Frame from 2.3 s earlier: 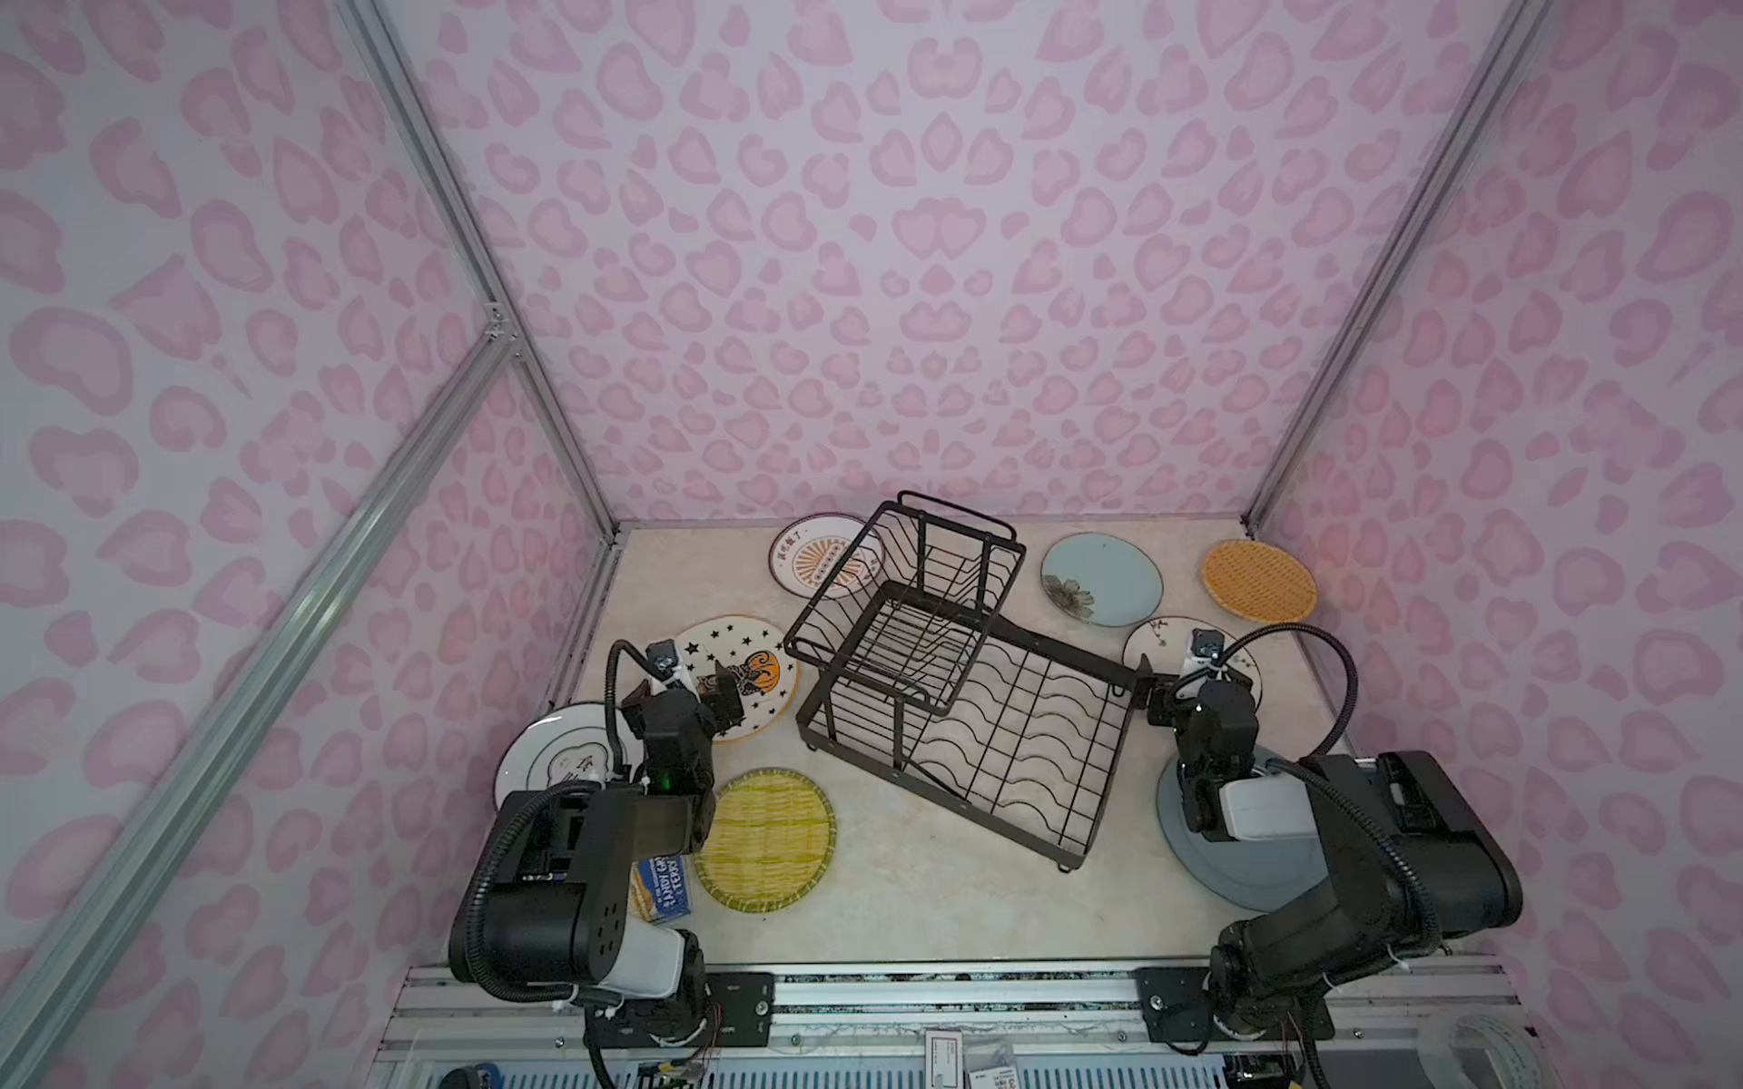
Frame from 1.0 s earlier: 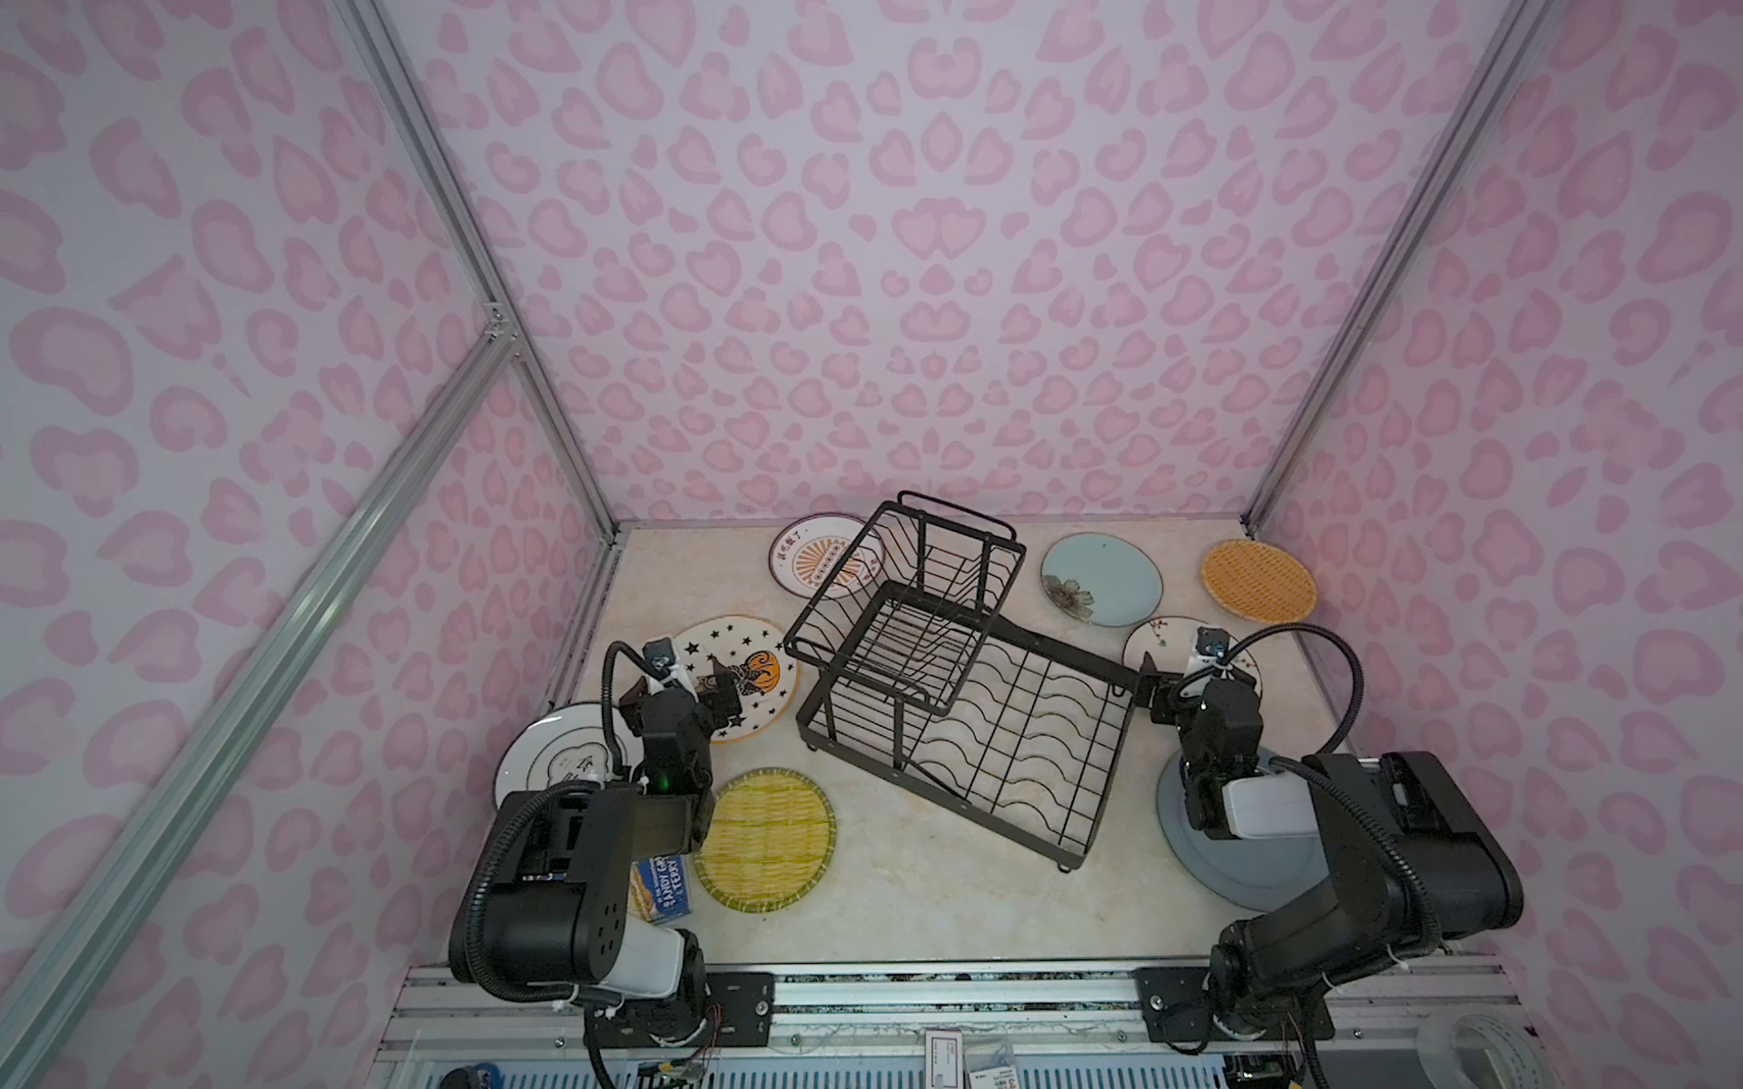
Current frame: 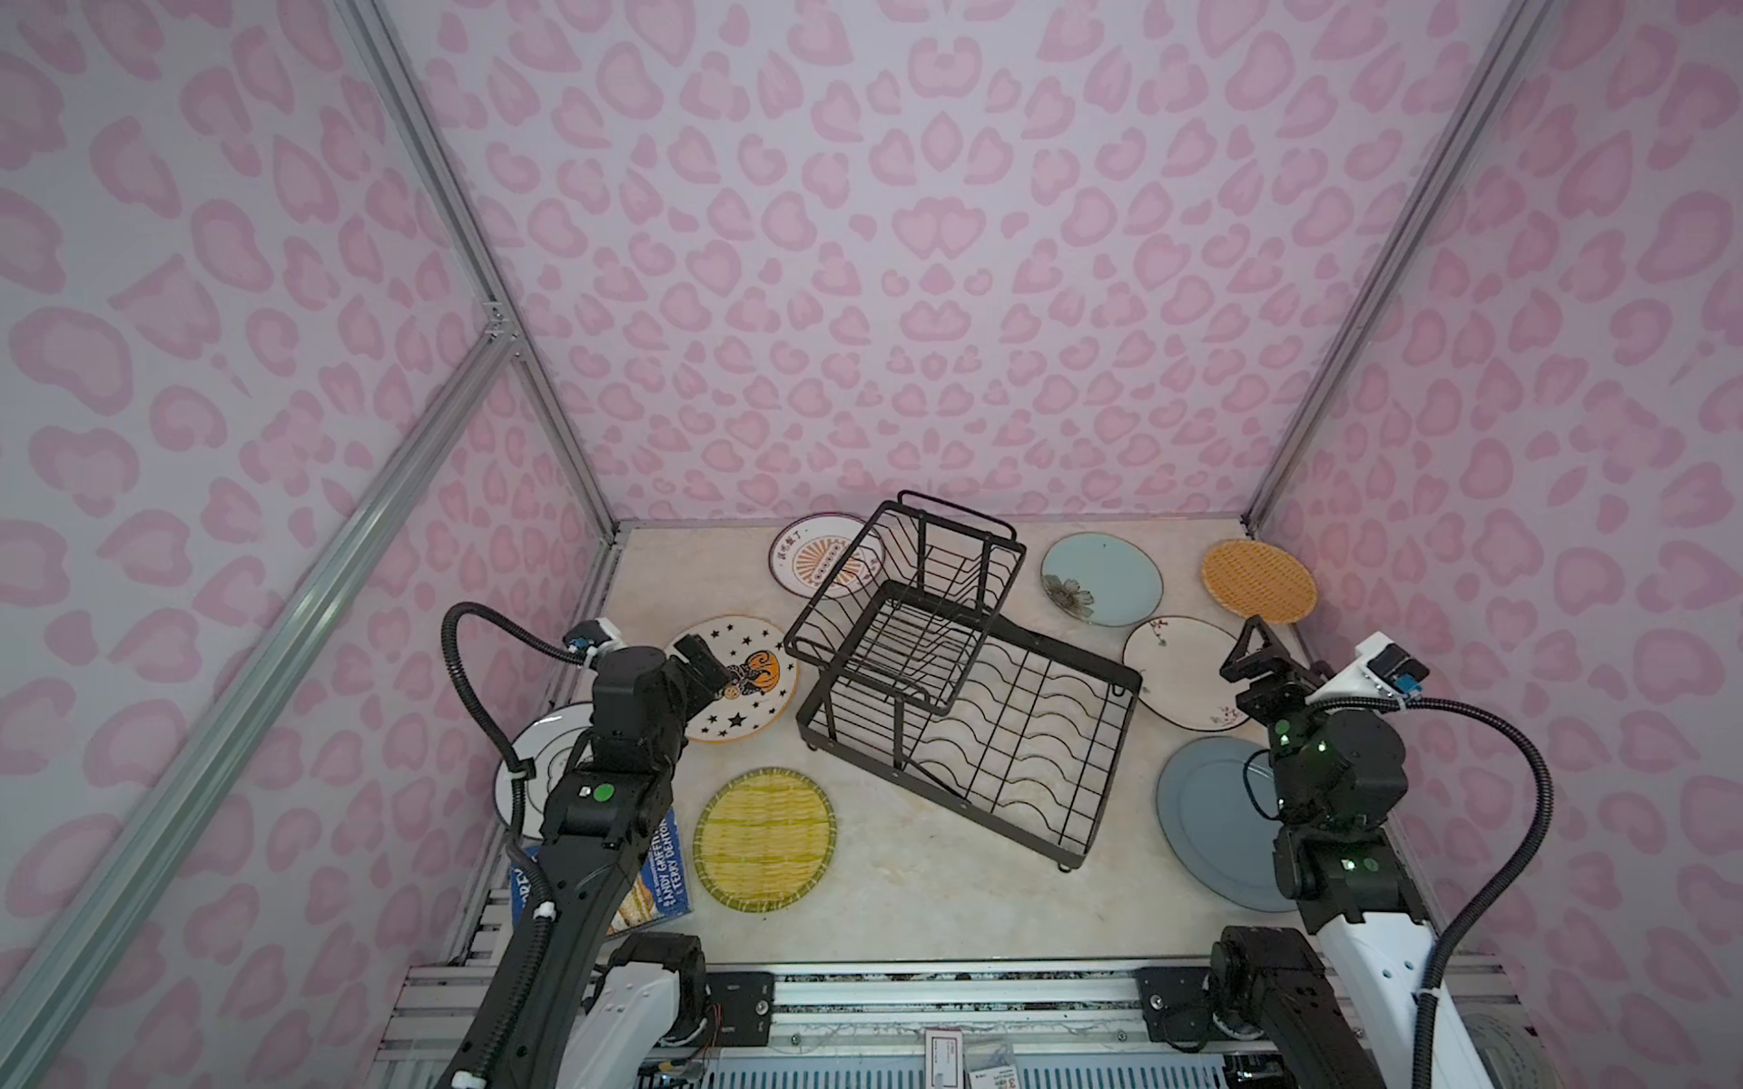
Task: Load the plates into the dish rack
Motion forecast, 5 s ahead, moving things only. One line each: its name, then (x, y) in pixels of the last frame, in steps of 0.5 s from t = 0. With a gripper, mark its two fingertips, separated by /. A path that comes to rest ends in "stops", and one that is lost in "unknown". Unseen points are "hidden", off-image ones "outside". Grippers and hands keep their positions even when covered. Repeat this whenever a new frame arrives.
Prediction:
white plate with black stars: (724, 678) (724, 678) (724, 678) (727, 672) (730, 662) (728, 659) (708, 649) (681, 629) (710, 531) (795, 505) (851, 512)
robot's left gripper: (642, 690)/(700, 642) (699, 765)/(739, 708) (705, 765)/(723, 715) (708, 737)/(713, 699) (714, 720)/(716, 696) (714, 704)/(714, 700) (694, 684)/(694, 680) (657, 674)/(658, 669) (651, 570)/(652, 565) (758, 552)/(760, 547) (806, 559)/(809, 554)
robot's right gripper: (1253, 620)/(1313, 662) (1074, 671)/(1131, 655) (1041, 700)/(1092, 660) (1050, 711)/(1097, 667) (1059, 714)/(1102, 671) (1066, 713)/(1109, 670) (1078, 715)/(1120, 673) (1074, 680)/(1122, 644) (989, 608)/(1053, 558) (921, 628)/(979, 548) (884, 616)/(915, 549)

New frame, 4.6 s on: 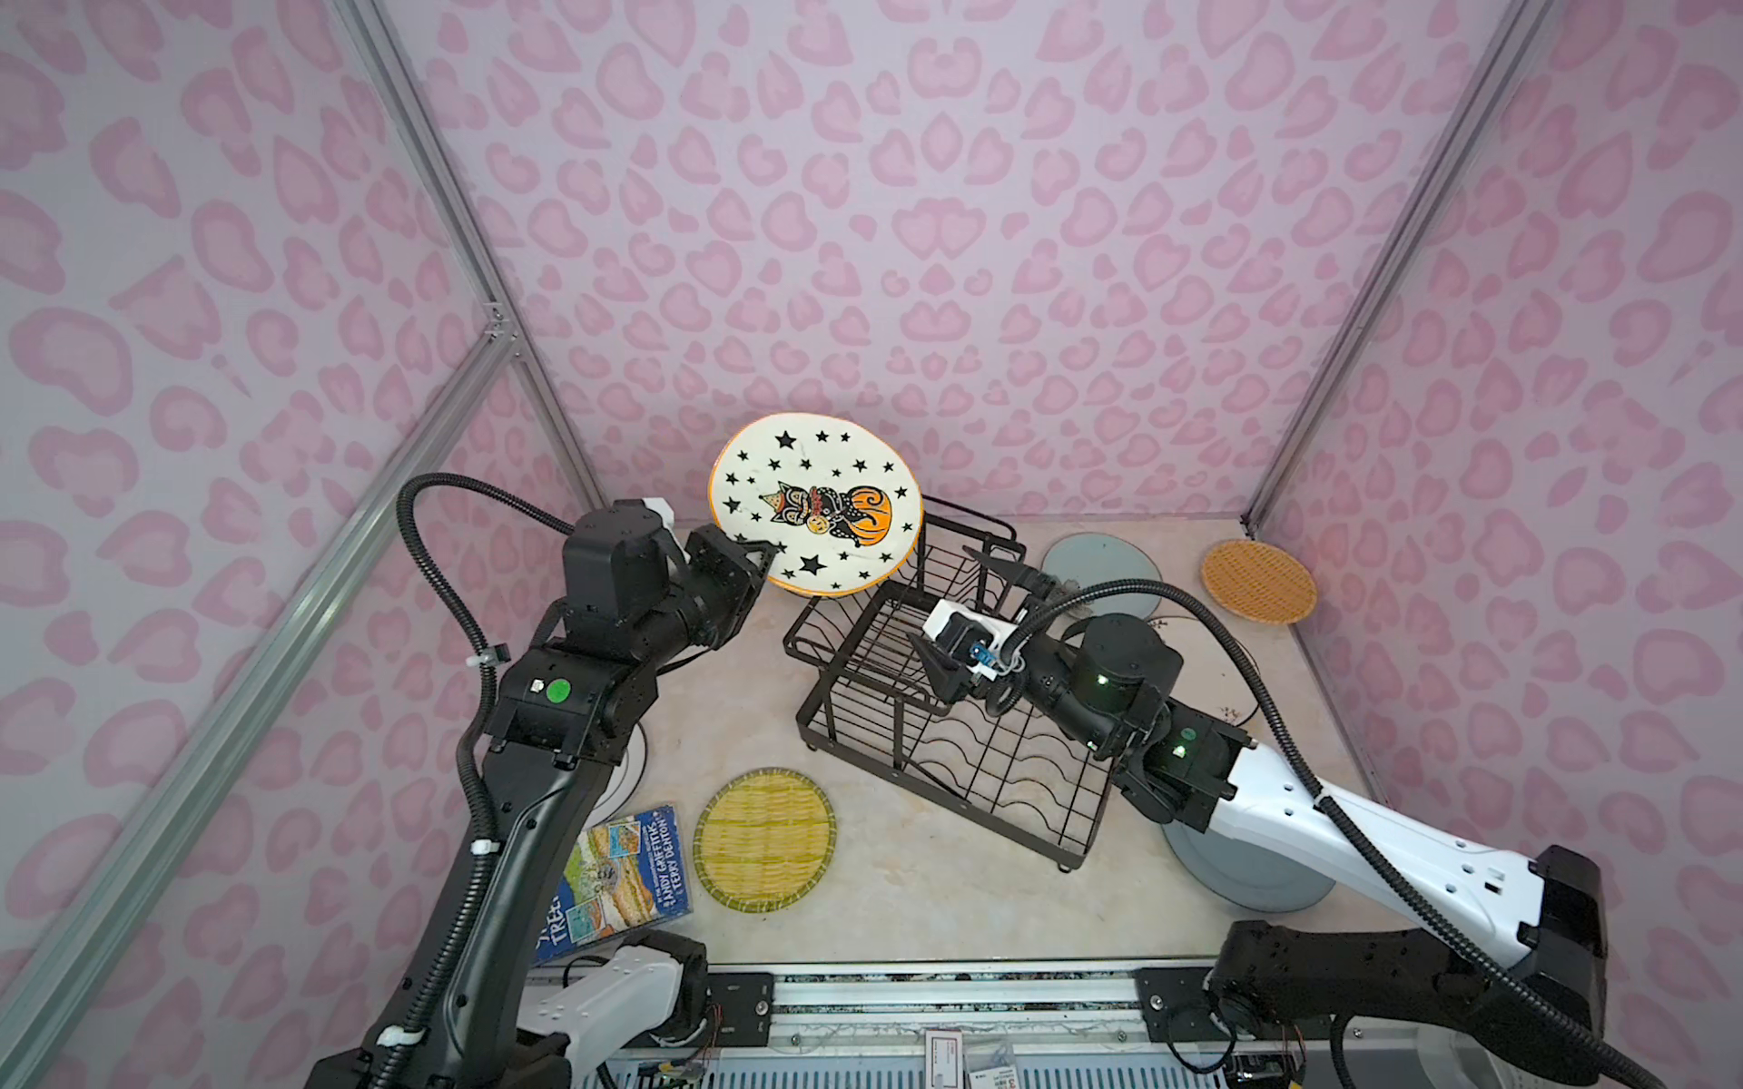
white plate with black stars: (814, 504) (861, 515) (855, 517) (850, 528) (871, 515) (911, 516) (938, 519) (919, 530) (900, 540) (882, 552) (879, 560)
robot's left gripper: (769, 550)/(771, 545) (810, 559)/(813, 554) (807, 562)/(809, 557) (798, 573)/(801, 568) (776, 564)/(808, 502) (664, 611)/(715, 567) (719, 733)/(777, 707) (787, 794)/(801, 782) (819, 766)/(829, 757) (821, 745)/(831, 736) (813, 718)/(835, 700)
robot's right gripper: (913, 630)/(967, 549) (883, 609)/(910, 548) (873, 577)/(886, 546) (866, 577)/(867, 570) (889, 555)/(893, 546) (943, 558)/(950, 548) (958, 568)/(963, 559) (944, 574)/(948, 566) (920, 571)/(923, 564) (902, 578)/(904, 572) (896, 577)/(898, 571)

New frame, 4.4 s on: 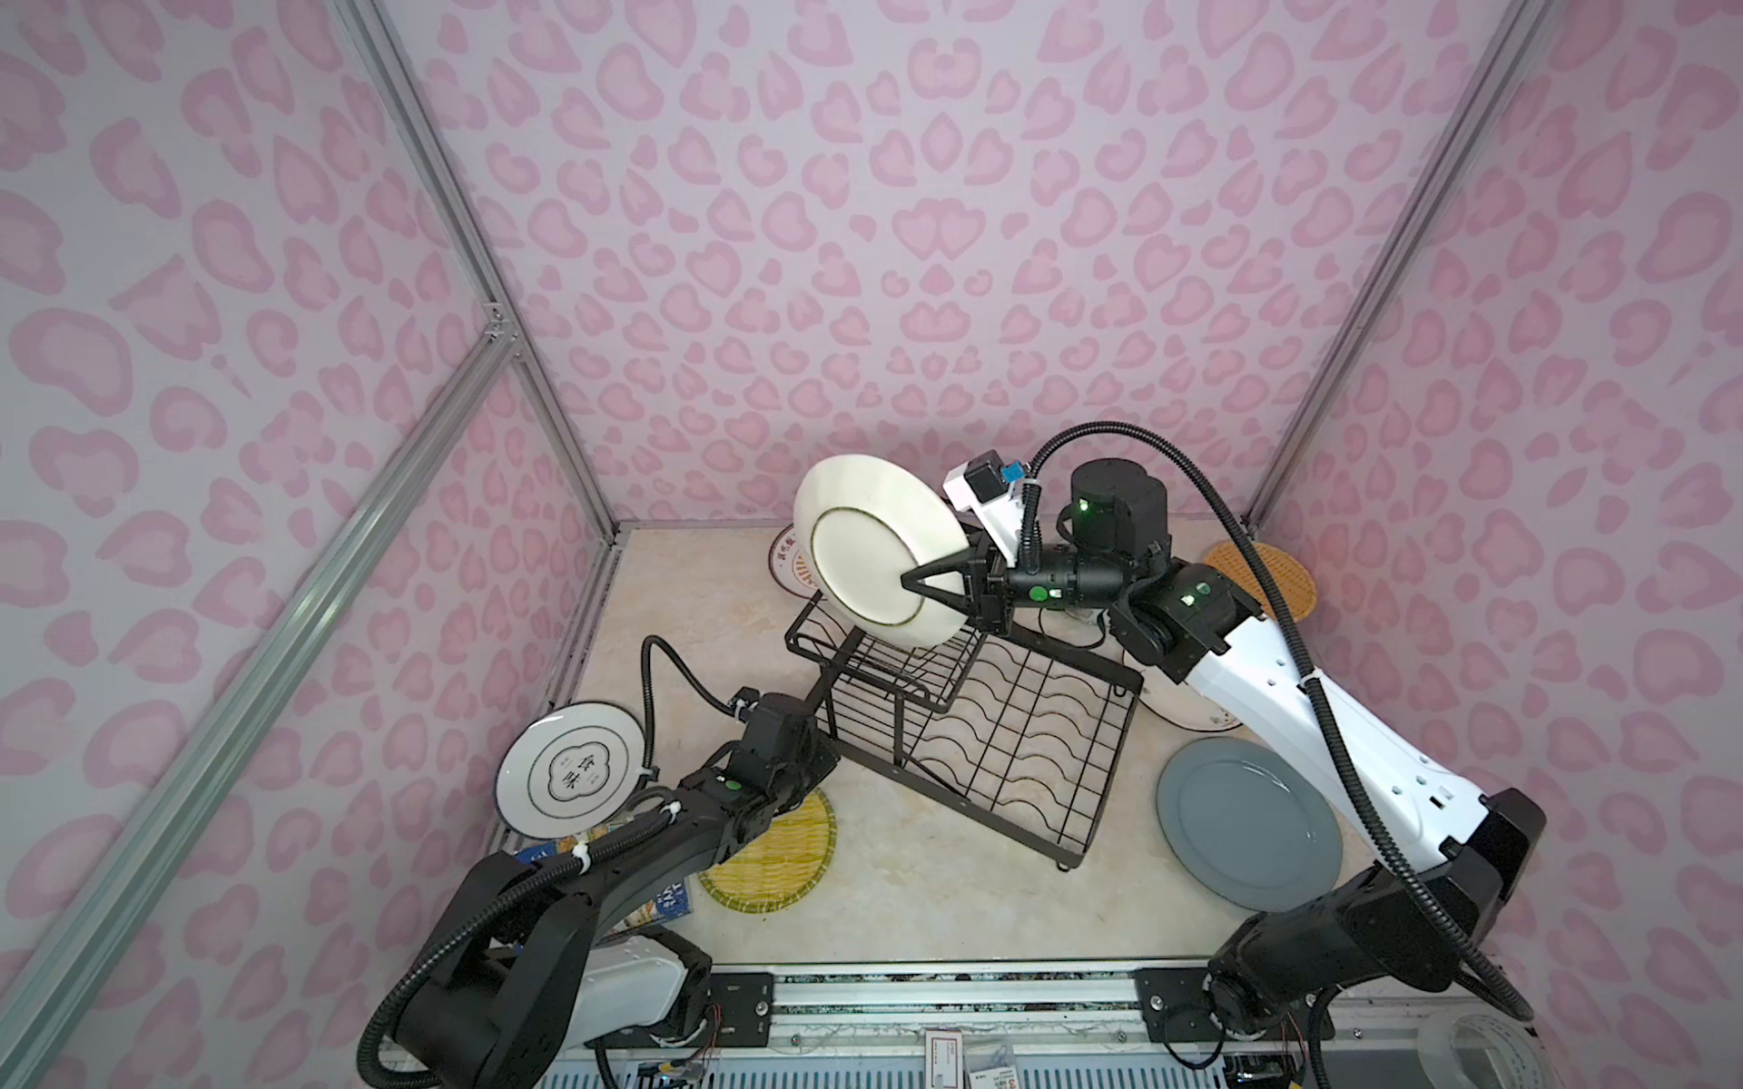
white plate with black stars: (882, 550) (880, 558) (877, 566) (874, 574) (877, 588) (880, 591) stops
robot's left gripper: (821, 751)/(830, 742) (821, 725)/(834, 713) (746, 732)/(794, 703) (715, 734)/(782, 706) (711, 736)/(778, 709) (708, 736)/(775, 708) (705, 738)/(772, 710) (702, 739)/(769, 709) (707, 733)/(772, 702) (728, 751)/(784, 712) (778, 776)/(814, 732)
robot's right gripper: (904, 577)/(907, 571) (899, 575)/(902, 570) (888, 576)/(890, 571) (892, 595)/(895, 589) (892, 606)/(895, 601) (897, 609)/(899, 603) (895, 621)/(902, 599) (902, 613)/(915, 581) (936, 589)/(978, 536) (1050, 600)/(1116, 581) (1119, 619)/(1167, 646)

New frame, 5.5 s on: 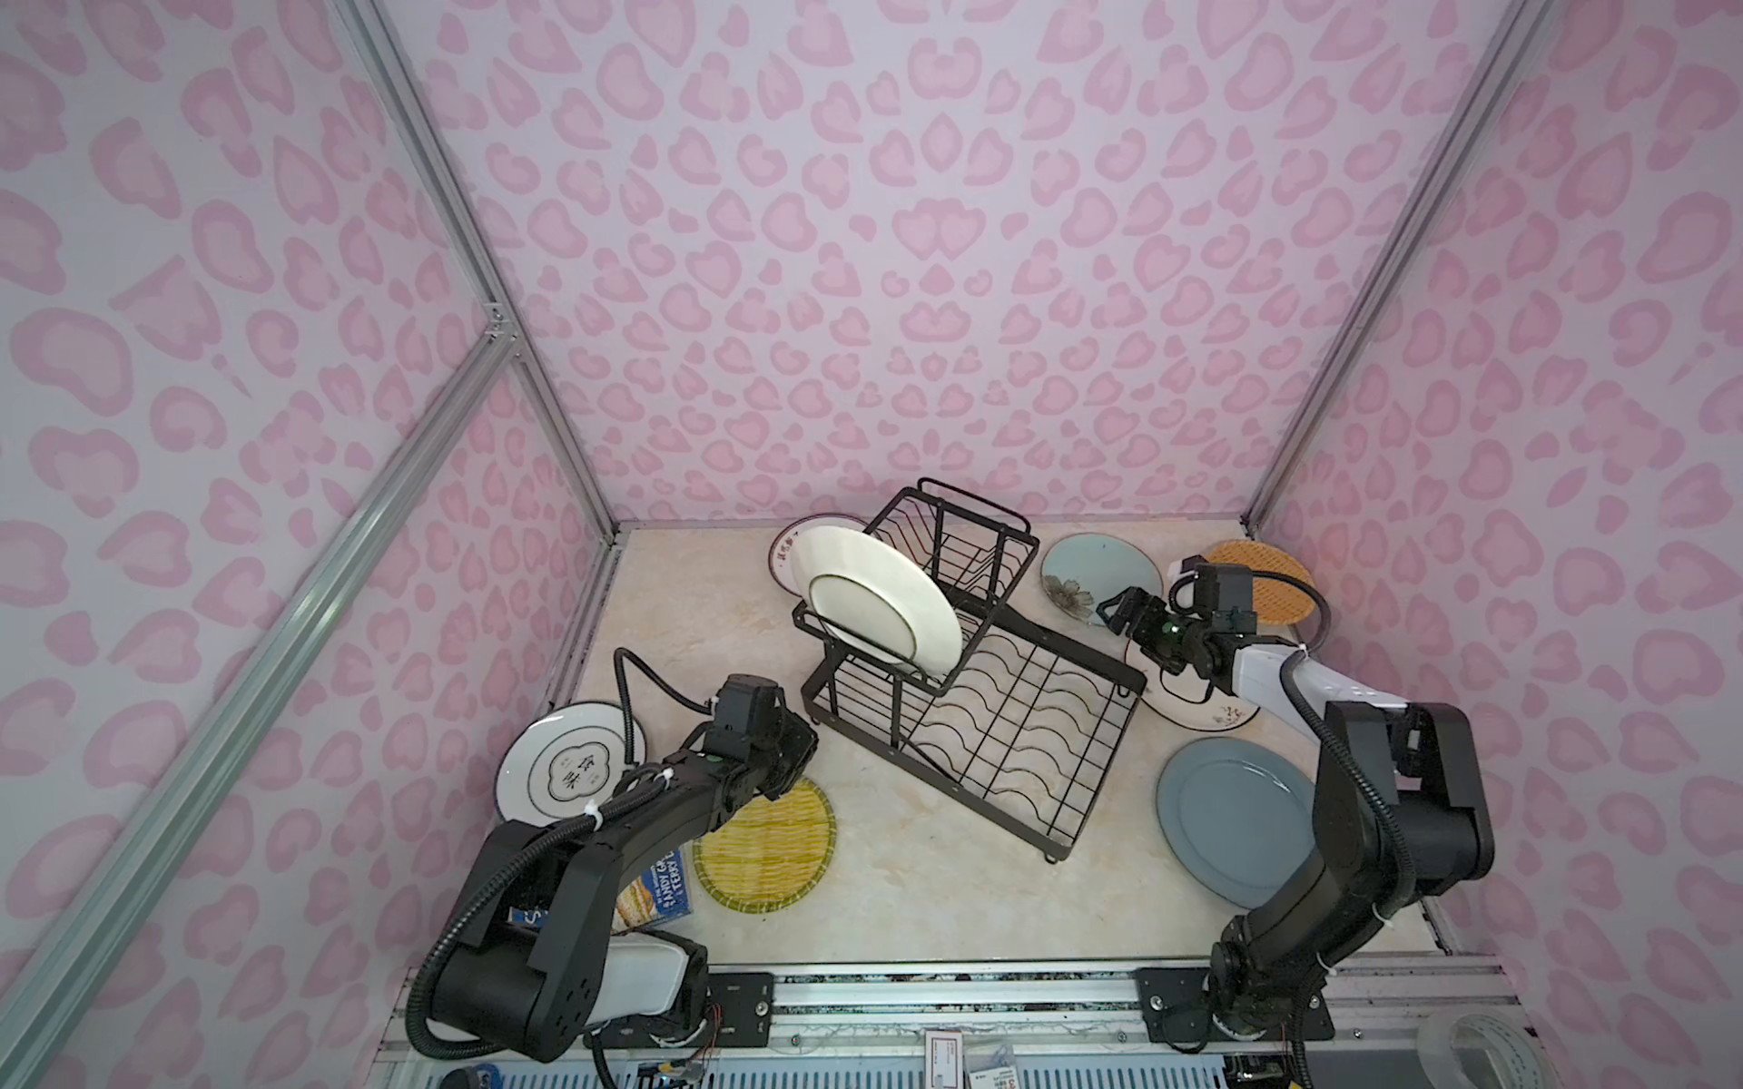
white plate with black stars: (880, 604) (875, 598) (871, 591) (877, 583) (877, 583) (850, 577) (844, 564) (874, 539) stops
robot's left gripper: (811, 745)/(816, 738) (818, 724)/(821, 718) (819, 706)/(823, 700) (815, 696)/(819, 690) (812, 693)/(816, 687) (807, 686)/(810, 680) (817, 678)/(820, 674) (854, 665)/(858, 661) (789, 642)/(804, 621) (786, 613)/(805, 577) (792, 593)/(804, 569)
robot's right gripper: (1099, 608)/(1137, 636) (1090, 627)/(1128, 654) (1084, 652)/(1122, 676) (1106, 660)/(1150, 684) (1106, 651)/(1155, 682) (1079, 685)/(1128, 711) (1067, 728)/(1113, 752) (1076, 728)/(1121, 756) (1099, 682)/(1151, 701) (1031, 687)/(1085, 674) (1026, 691)/(1082, 674)

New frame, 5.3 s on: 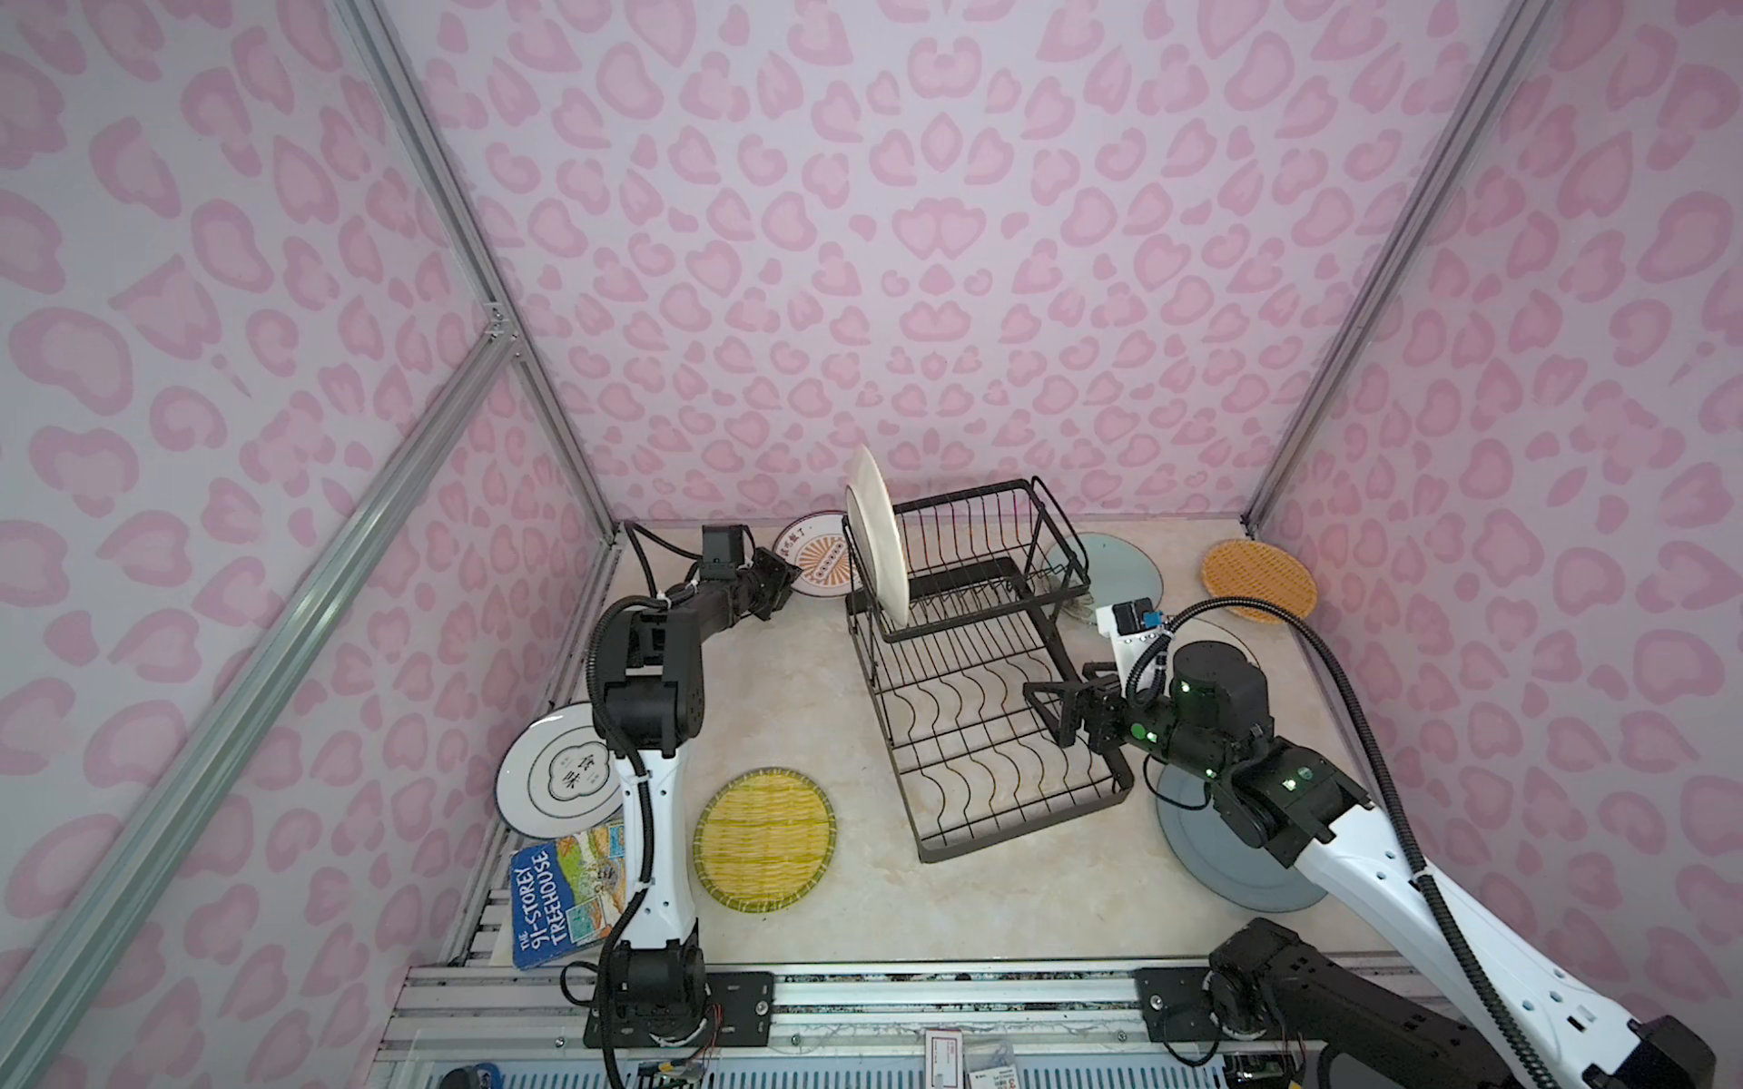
white plate with orange sunburst: (825, 553) (806, 569) (760, 583) (755, 673) (779, 722) (791, 732) (787, 727) (801, 702) (809, 662) (888, 490) (971, 433)
robot's left gripper: (797, 583)/(803, 569) (778, 599)/(778, 596) (723, 621)/(724, 617) (695, 714)/(697, 710) (736, 763)/(740, 759) (742, 760)/(746, 755) (736, 754)/(739, 748) (712, 784)/(764, 711) (671, 707)/(719, 674) (716, 664)/(775, 673) (778, 654)/(834, 664)
robot's right gripper: (1026, 688)/(1081, 670) (1036, 692)/(1091, 672) (1049, 706)/(1105, 675) (963, 795)/(1004, 715) (864, 843)/(875, 761) (813, 813)/(817, 766) (801, 768)/(801, 762) (817, 749)/(818, 744) (815, 711)/(818, 706) (903, 538)/(908, 533) (1022, 458)/(1026, 457)

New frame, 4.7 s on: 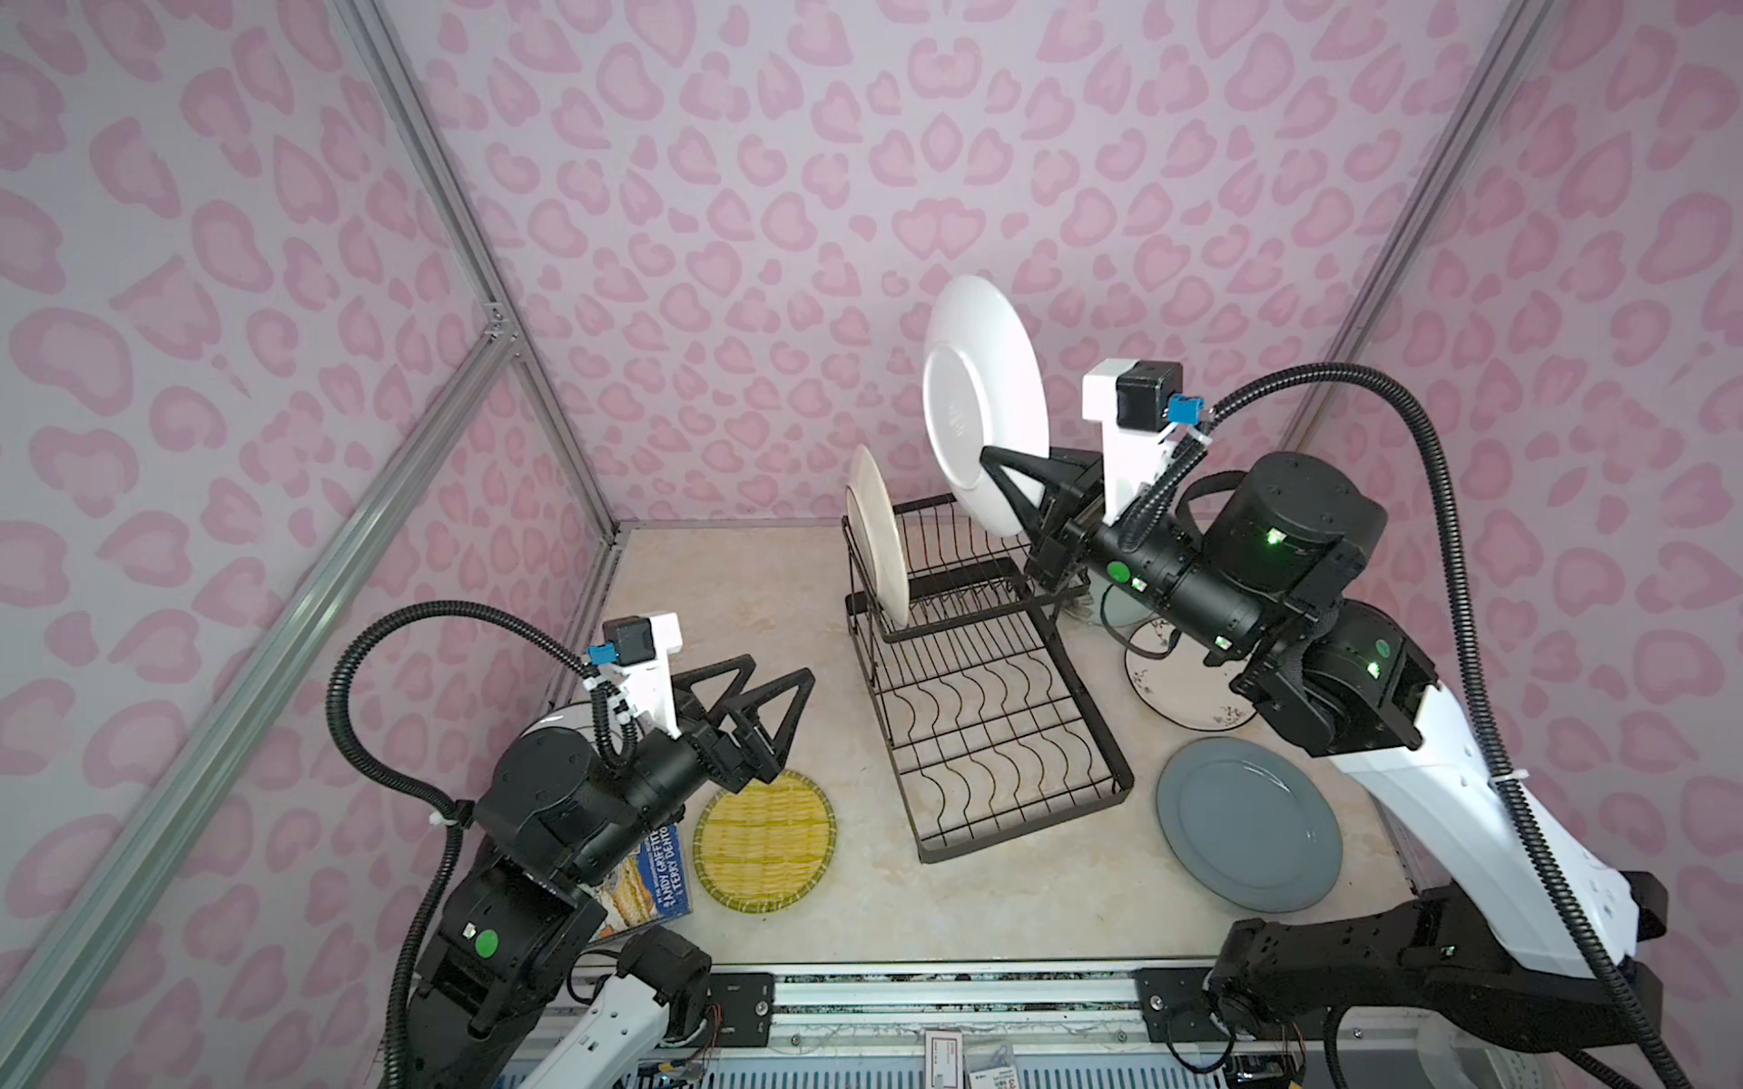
white plate with orange sunburst: (986, 408) (963, 446) (940, 483) (917, 510) (908, 527) (906, 531) (904, 531) (904, 530) (911, 521) stops
robot's left gripper: (754, 658)/(810, 672) (780, 649)/(837, 653) (786, 652)/(839, 644) (779, 651)/(830, 645) (777, 654)/(829, 648) (774, 656)/(826, 648) (770, 658)/(822, 649) (767, 659)/(819, 651) (769, 663)/(822, 652) (780, 657)/(834, 641) (784, 656)/(838, 639)
robot's right gripper: (986, 453)/(991, 450) (998, 464)/(1001, 464) (954, 493)/(957, 493) (915, 516)/(918, 515) (907, 527)/(910, 526) (901, 535)/(905, 534) (901, 538)/(913, 533) (899, 540)/(902, 538) (913, 532)/(915, 531) (922, 515)/(924, 515) (915, 511)/(918, 510)

